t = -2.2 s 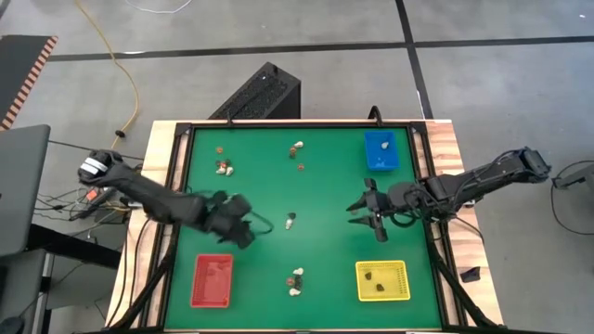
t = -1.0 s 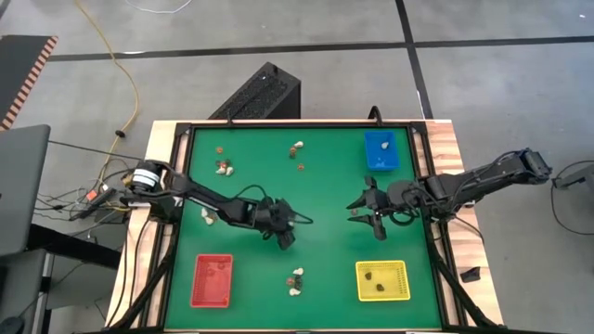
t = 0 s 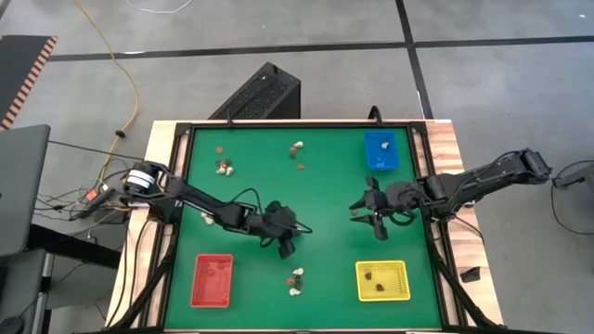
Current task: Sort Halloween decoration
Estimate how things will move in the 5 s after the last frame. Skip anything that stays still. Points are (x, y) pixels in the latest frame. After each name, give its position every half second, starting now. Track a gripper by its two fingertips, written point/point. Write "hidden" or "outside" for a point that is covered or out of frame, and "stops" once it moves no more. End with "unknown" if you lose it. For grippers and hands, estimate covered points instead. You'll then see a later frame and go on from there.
white ghost figurine: hidden (340, 182) (372, 156) (375, 157) (373, 154) stops
robot's left gripper: (300, 229)/(301, 232) (339, 184)/(339, 187) (375, 153)/(376, 156) (377, 147)/(379, 152) (353, 145)/(355, 154) (286, 151)/(289, 159) (265, 182)/(266, 190) (259, 189)/(259, 197) stops
robot's right gripper: (351, 220)/(350, 209) (359, 207)/(360, 197) (374, 187)/(375, 177) (377, 185)/(378, 175) (376, 185)/(378, 176) (351, 190)/(353, 180) (341, 198)/(345, 189) (375, 224)/(378, 214) (371, 222)/(372, 212) stops

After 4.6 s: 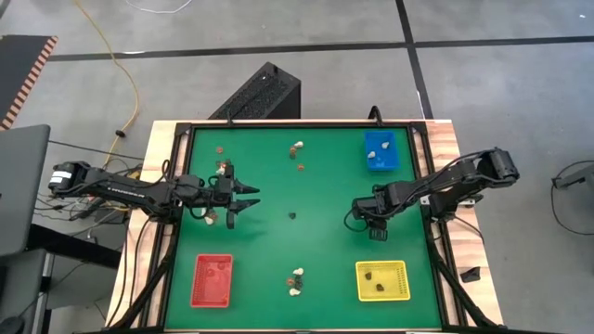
robot's right gripper: (371, 223)/(372, 214) (369, 221)/(370, 215) (375, 261)/(378, 256) (381, 280)/(385, 276) (378, 278)/(383, 268) (356, 224)/(363, 216) (354, 211)/(363, 206) (349, 211)/(358, 207) (347, 215)/(356, 211) (335, 216)/(337, 215) (287, 225)/(287, 222)

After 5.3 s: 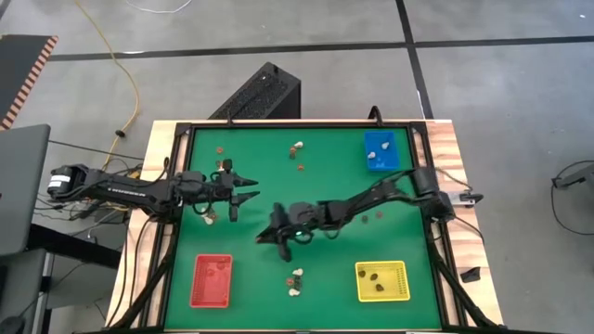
orange pumpkin figurine: (257, 241) (221, 266) stops
white ghost figurine: hidden hidden hidden hidden hidden hidden hidden hidden hidden (332, 169) (371, 153)
robot's left gripper: (259, 183)/(260, 191) (258, 183)/(260, 191) (258, 183)/(260, 191) (238, 163)/(243, 170) (229, 166)/(234, 171) (229, 165)/(234, 169) (230, 171)/(235, 175) (227, 175)/(230, 177) (267, 175)/(269, 177) (340, 171)/(341, 174) (377, 152)/(378, 155)
robot's right gripper: (256, 244)/(256, 240) (224, 267)/(223, 264) (223, 266)/(220, 257) (262, 249)/(258, 241) (314, 211)/(311, 202) (327, 207)/(325, 198) (327, 207)/(325, 198) (336, 215)/(334, 206) (349, 210)/(350, 199) (354, 210)/(356, 199) (357, 210)/(359, 199)

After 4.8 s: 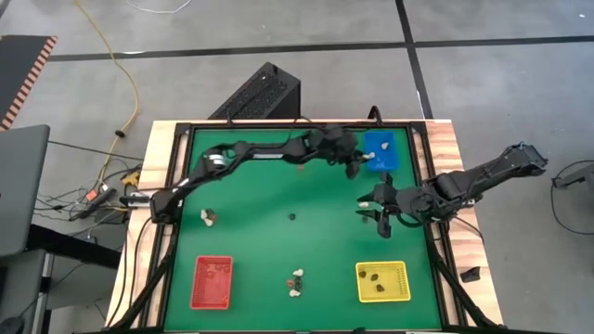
robot's left gripper: (368, 156)/(369, 159) (376, 147)/(378, 151) (368, 145)/(371, 153) (286, 138)/(288, 146) (235, 155)/(241, 162) (221, 153)/(228, 156) (219, 150)/(228, 154) (218, 151)/(227, 154) (219, 151)/(227, 154) (220, 152)/(226, 154) (227, 149)/(231, 151)
robot's right gripper: (357, 211)/(358, 200) (357, 210)/(358, 198) (357, 208)/(358, 197) (357, 210)/(358, 199) (352, 200)/(354, 189) (334, 198)/(336, 187) (330, 198)/(331, 188) stops

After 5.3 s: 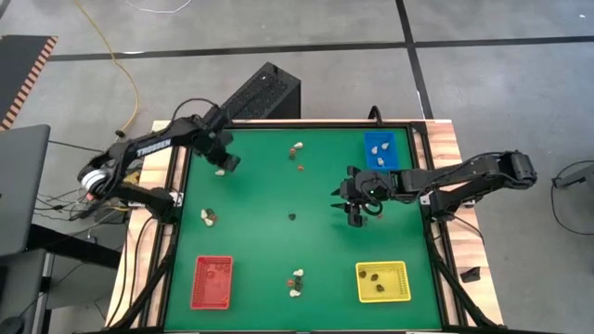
robot's left gripper: (230, 168)/(233, 170) (223, 243)/(224, 245) (214, 270)/(216, 274) (213, 271)/(215, 275) (208, 274)/(212, 281) (217, 230)/(221, 236) (202, 211)/(210, 214) (199, 210)/(206, 215) (202, 210)/(206, 218) (210, 219)/(211, 227) (210, 218)/(210, 227)

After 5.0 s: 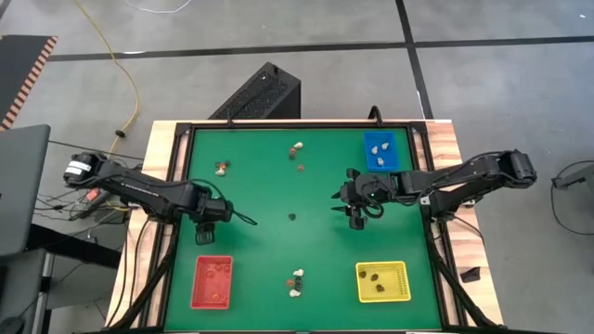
white ghost figurine: hidden hidden hidden hidden hidden (299, 225) (327, 211) (349, 184) (372, 157) hidden (370, 163)
robot's left gripper: (210, 218)/(210, 227) (208, 222)/(209, 230) (213, 221)/(214, 230) (211, 224)/(211, 228) (239, 226)/(239, 230) (306, 232)/(305, 237) (333, 189)/(333, 193) (368, 163)/(369, 167) (381, 152)/(382, 155) (379, 149)/(382, 158) (345, 147)/(347, 158)
robot's right gripper: (331, 209)/(331, 198) (331, 209)/(331, 198) (331, 208)/(331, 198) (331, 209)/(331, 198) (332, 209)/(332, 198) (339, 209)/(339, 198) (348, 189)/(350, 179) (360, 170)/(366, 161) (361, 171)/(367, 162) (361, 172)/(366, 163) (360, 179)/(365, 169)

